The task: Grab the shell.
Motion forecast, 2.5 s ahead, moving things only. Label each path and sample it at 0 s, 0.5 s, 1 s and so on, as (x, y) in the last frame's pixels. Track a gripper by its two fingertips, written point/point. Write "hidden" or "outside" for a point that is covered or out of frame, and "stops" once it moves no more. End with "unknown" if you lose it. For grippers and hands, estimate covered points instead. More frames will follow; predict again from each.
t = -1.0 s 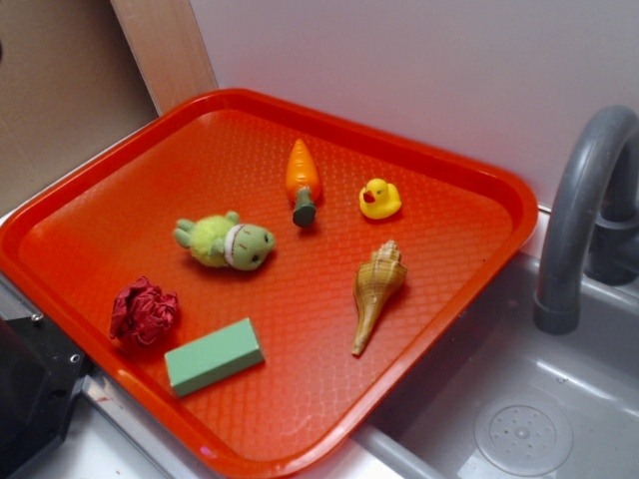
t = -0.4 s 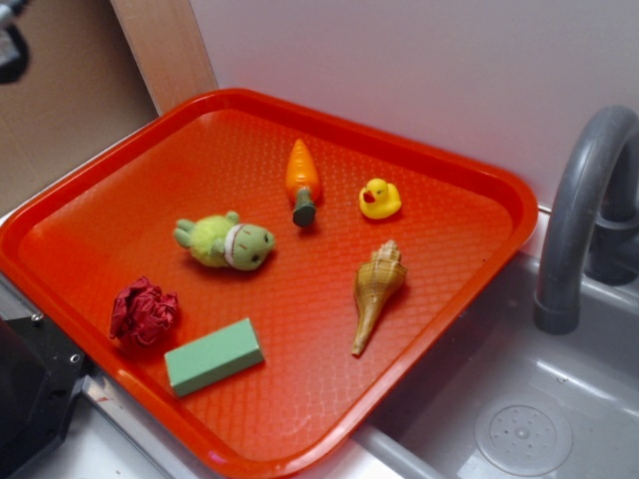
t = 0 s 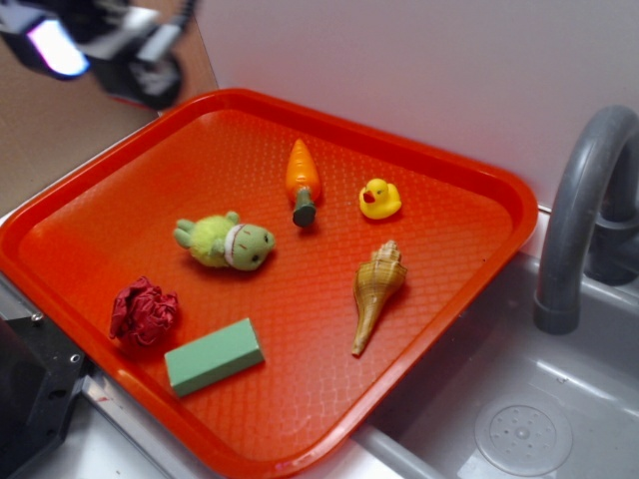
tan spiral seashell: (377, 289) (377, 289) (374, 288) (364, 285) (342, 280) (284, 180)
robot's right gripper: (74, 59)/(135, 79) (223, 111)/(313, 126) (295, 210)/(378, 233) (341, 270)/(420, 294) (334, 259)/(392, 279) (268, 140)/(316, 168)

